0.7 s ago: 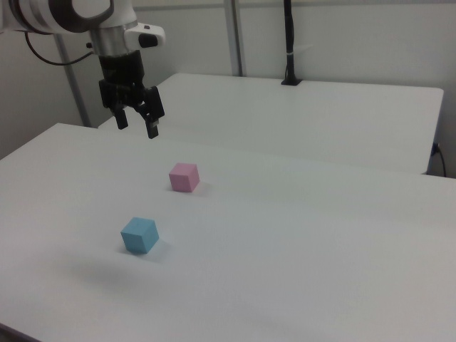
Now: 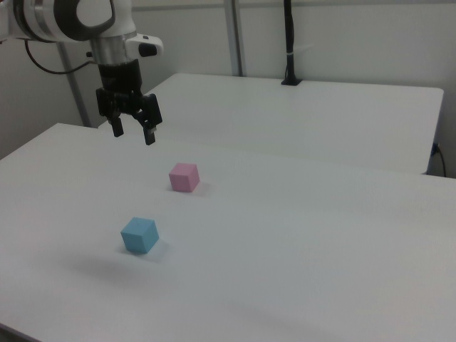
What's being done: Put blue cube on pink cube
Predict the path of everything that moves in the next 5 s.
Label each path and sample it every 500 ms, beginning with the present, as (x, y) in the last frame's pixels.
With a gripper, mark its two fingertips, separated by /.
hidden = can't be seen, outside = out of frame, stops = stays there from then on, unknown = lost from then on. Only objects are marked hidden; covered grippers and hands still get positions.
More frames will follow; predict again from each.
blue cube: (140, 235) (140, 235) (140, 235) (137, 228) (135, 220) (132, 213) (124, 178) (135, 157) (165, 153) (171, 155) (176, 156)
robot gripper: (119, 135)/(150, 143) (113, 162)/(146, 168) (108, 188)/(142, 193) (110, 198)/(142, 203) (114, 204)/(142, 210) (118, 210)/(143, 217) (110, 177)/(135, 184) (122, 155)/(146, 163) (153, 151)/(174, 159) (160, 152)/(180, 160) (161, 151)/(181, 158)

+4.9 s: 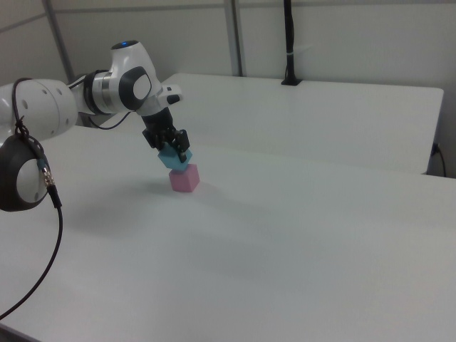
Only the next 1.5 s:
robot gripper: (165, 153)/(184, 160) (150, 145)/(171, 152) (135, 137)/(159, 144) (120, 130)/(147, 136)

